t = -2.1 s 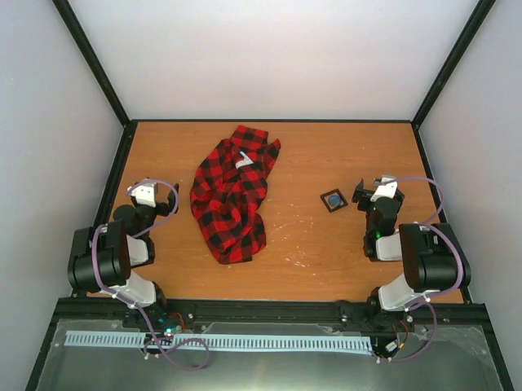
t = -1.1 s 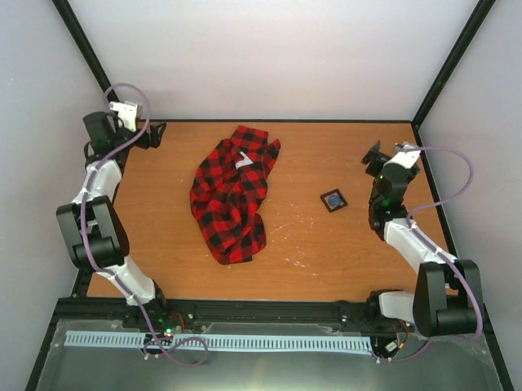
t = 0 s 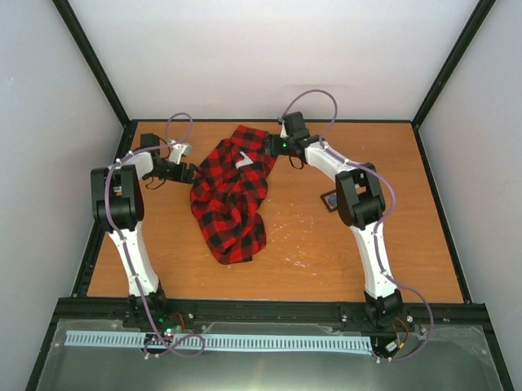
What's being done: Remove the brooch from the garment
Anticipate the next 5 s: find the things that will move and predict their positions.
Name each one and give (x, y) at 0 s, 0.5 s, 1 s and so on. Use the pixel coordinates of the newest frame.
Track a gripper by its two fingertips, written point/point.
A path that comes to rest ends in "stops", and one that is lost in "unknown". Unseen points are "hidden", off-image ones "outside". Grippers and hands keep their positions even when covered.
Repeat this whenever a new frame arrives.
red and black plaid shirt: (232, 194) (230, 191) (220, 187) (201, 183) (202, 182) (214, 168) (226, 144) (219, 133) (217, 138) (230, 176) (233, 190)
robot's left gripper: (190, 174)/(204, 176) (199, 182)/(200, 182) (184, 139)/(185, 139) (186, 140)/(187, 140) (188, 147)/(188, 147) (181, 119)/(181, 120) (158, 99)/(159, 99) (133, 44)/(133, 45) (155, 86)/(155, 86) (157, 97)/(179, 110) (210, 168)/(218, 197)
robot's right gripper: (263, 145)/(283, 146) (269, 146)/(269, 146) (285, 120)/(288, 120) (243, 150)/(264, 146) (214, 163)/(226, 158) (270, 152)/(270, 152) (280, 115)/(280, 115) (294, 63)/(294, 63) (261, 117)/(262, 116) (274, 122)/(274, 122) (282, 153)/(282, 153)

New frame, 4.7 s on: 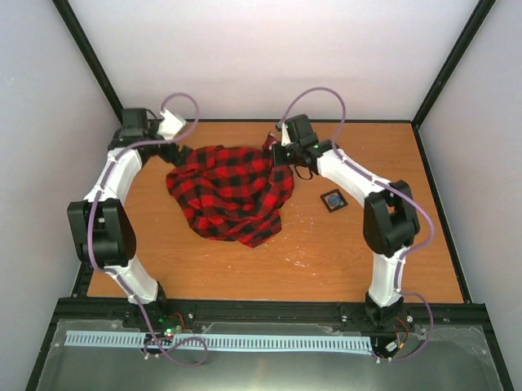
red and black plaid shirt: (232, 191) (234, 189) (235, 189) (237, 185) (238, 176) (238, 171) (235, 167) (238, 155) (242, 143) (247, 159) (261, 187)
robot's left gripper: (171, 133)/(193, 151) (227, 217)/(226, 241) (231, 236)/(230, 251) (231, 226)/(231, 227) (229, 165)/(229, 166) (224, 145)/(224, 145) (219, 143)/(219, 143) (208, 110)/(208, 111) (195, 65)/(195, 66) (199, 74)/(200, 76) (197, 140)/(214, 160)
robot's right gripper: (273, 153)/(273, 153) (284, 150)/(284, 150) (286, 155)/(286, 155) (286, 154)/(287, 154) (284, 150)/(308, 143) (265, 202)/(283, 180) (251, 177)/(260, 167) (272, 114)/(273, 113) (272, 100)/(273, 99) (281, 104)/(282, 103) (295, 127)/(296, 127)

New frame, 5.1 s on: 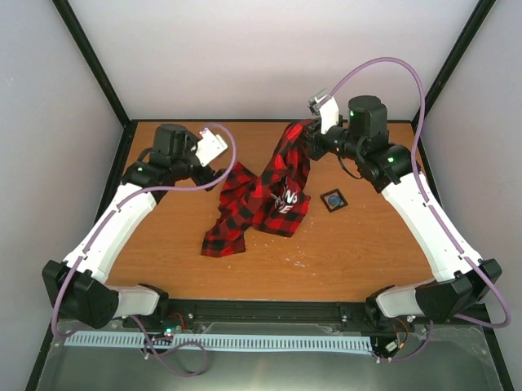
red and black plaid shirt: (265, 194) (264, 192) (262, 191) (243, 183) (226, 198) (226, 214) (233, 217) stops
round brooch: hidden hidden hidden (223, 171) (229, 190) (236, 201) (240, 196) stops
robot's left gripper: (209, 146)/(228, 172) (233, 208)/(242, 233) (230, 191)/(230, 192) (183, 134)/(183, 135) (143, 138)/(144, 139) (188, 175)/(189, 176) (183, 152)/(195, 165) (199, 160)/(212, 178) (192, 196)/(203, 208) (180, 202)/(192, 211) (178, 201)/(190, 210)
robot's right gripper: (295, 127)/(295, 127) (291, 123)/(292, 122) (292, 123)/(293, 123) (293, 128)/(294, 128) (289, 147)/(290, 146) (281, 181)/(281, 180) (285, 166)/(301, 163) (259, 165)/(275, 155) (253, 204)/(259, 185) (249, 207)/(248, 189) (242, 199)/(241, 191)

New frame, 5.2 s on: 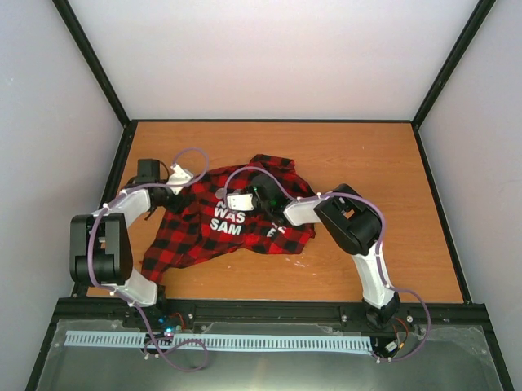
red and black plaid shirt: (232, 215) (232, 215) (232, 215) (232, 215) (232, 215) (230, 220) (227, 229) stops
round brooch: (238, 193) (238, 193) hidden hidden hidden hidden (229, 200) (226, 209) (223, 210) (224, 210) (229, 202)
robot's left gripper: (178, 193)/(190, 202) (178, 182)/(191, 192) (178, 182)/(191, 193) (178, 181)/(190, 192) (179, 178)/(191, 189) (188, 166)/(198, 182) (213, 185)/(218, 206) (220, 201)/(222, 216) (221, 208)/(222, 216) (221, 213)/(221, 214) (224, 206)/(225, 206)
robot's right gripper: (241, 194)/(241, 192) (244, 202)/(243, 187) (242, 201)/(240, 187) (239, 196)/(238, 187) (239, 189)/(239, 189) (236, 183)/(236, 183) (234, 203)/(234, 203) (228, 210)/(228, 210) (227, 211)/(227, 211) (227, 211)/(227, 211) (242, 192)/(254, 167)

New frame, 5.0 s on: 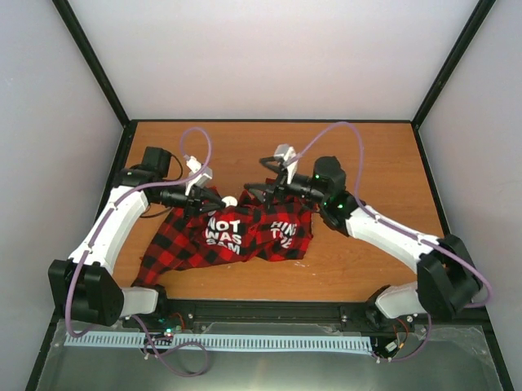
red and black plaid shirt: (226, 232) (231, 220) (236, 217) (235, 222) stops
round brooch: (229, 202) (229, 172) (228, 168) (229, 181) (229, 179) stops
robot's left gripper: (225, 205)/(225, 205) (226, 184)/(226, 185) (223, 165)/(223, 165) (225, 188)/(225, 189) (226, 184)/(226, 184) stops
robot's right gripper: (245, 185)/(259, 161) (253, 162)/(272, 147) (249, 157)/(271, 144) (232, 186)/(245, 170) (232, 182)/(238, 174) (231, 180)/(234, 174) (230, 180)/(232, 177) (230, 179)/(231, 177) (227, 178)/(229, 176) stops

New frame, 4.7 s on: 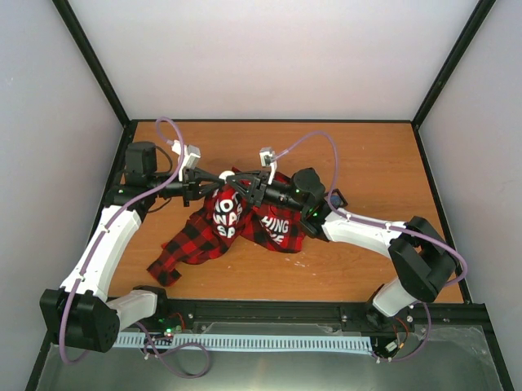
red and black plaid shirt: (231, 221) (231, 221) (231, 223) (232, 223) (231, 222) (229, 222) (228, 223) (226, 224) (227, 226) (233, 232) (234, 234)
round brooch: (227, 177) (226, 177) (231, 180) (228, 182) (225, 178) (224, 177) (221, 178) (219, 175) (210, 146) (222, 153) (223, 156)
robot's left gripper: (224, 183)/(225, 183) (224, 182)/(224, 183) (227, 184)/(227, 185) (224, 186)/(225, 187) (221, 180)/(221, 181) (219, 179)/(219, 180) (216, 179)/(216, 180) (214, 176)/(214, 177) (206, 149)/(206, 150) (220, 155)/(220, 156) (221, 159)/(220, 160)
robot's right gripper: (227, 178)/(229, 176) (225, 180)/(230, 174) (235, 197)/(238, 181) (241, 186)/(245, 170) (235, 193)/(239, 181) (227, 188)/(227, 187) (224, 190)/(224, 190) (219, 194)/(219, 194) (222, 193)/(223, 192) (244, 181)/(254, 159) (244, 169)/(251, 146)

